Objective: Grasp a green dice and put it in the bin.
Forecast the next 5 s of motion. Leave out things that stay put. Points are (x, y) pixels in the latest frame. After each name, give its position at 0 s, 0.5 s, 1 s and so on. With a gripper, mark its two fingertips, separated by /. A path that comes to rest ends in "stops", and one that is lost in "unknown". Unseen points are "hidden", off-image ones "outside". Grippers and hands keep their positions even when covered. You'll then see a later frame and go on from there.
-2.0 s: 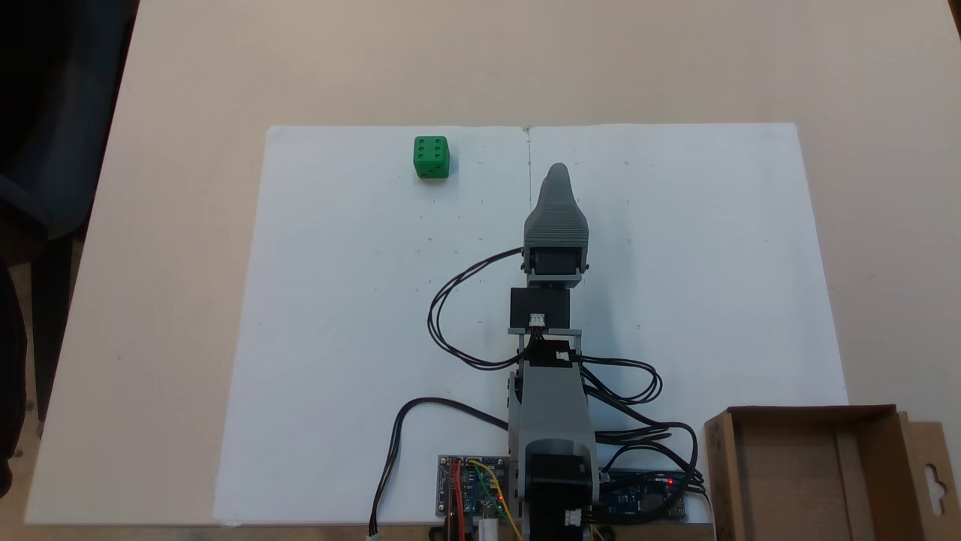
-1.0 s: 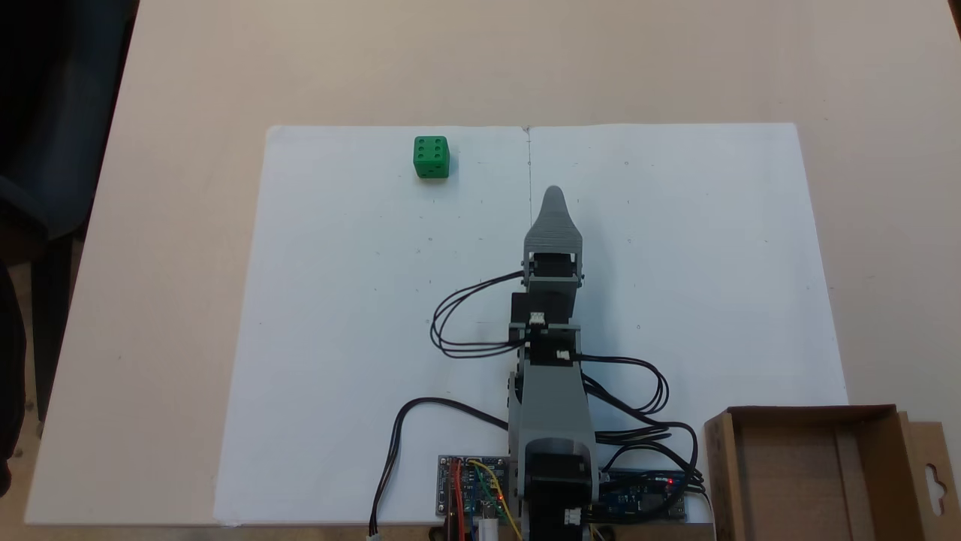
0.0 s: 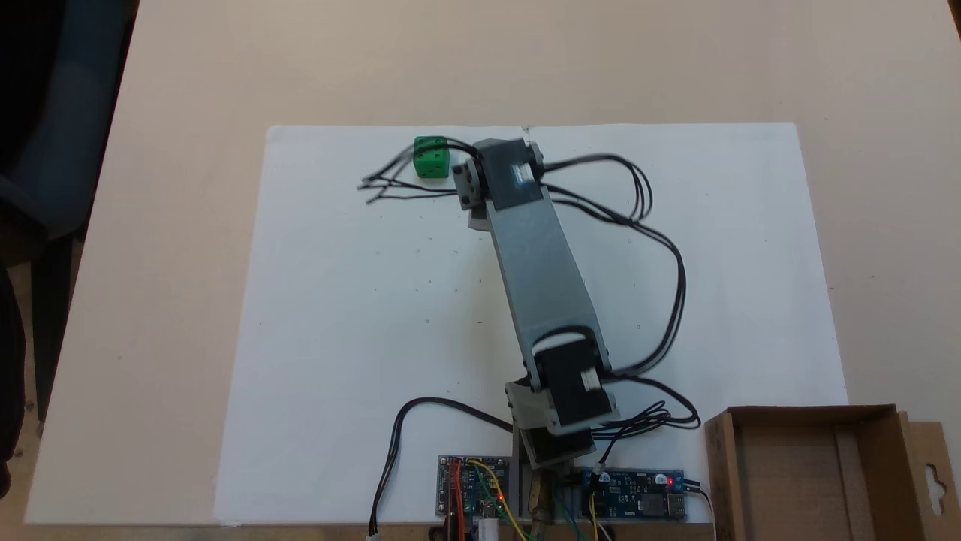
gripper: (448, 97)/(475, 146) (400, 78)/(437, 120) (386, 56)/(423, 95) (374, 73)/(412, 108) (377, 88)/(414, 121) (370, 79)/(406, 111) (367, 90)/(404, 121) (368, 93)/(404, 123) (373, 91)/(408, 122) (384, 101)/(410, 123) (405, 107)/(423, 124)

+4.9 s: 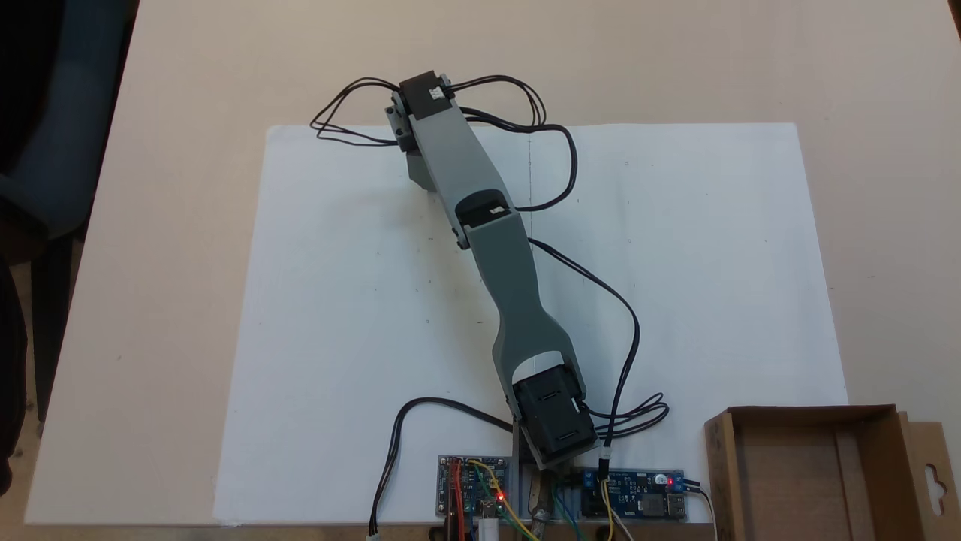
gripper: (394, 108)/(413, 124) (582, 41)/(590, 69) (904, 197)/(872, 220) outside/(936, 428) (914, 505)/(877, 483) outside/(913, 478) outside outside/(640, 37) (529, 129)/(530, 176) (542, 179)/(538, 215) (552, 175)/(544, 188)

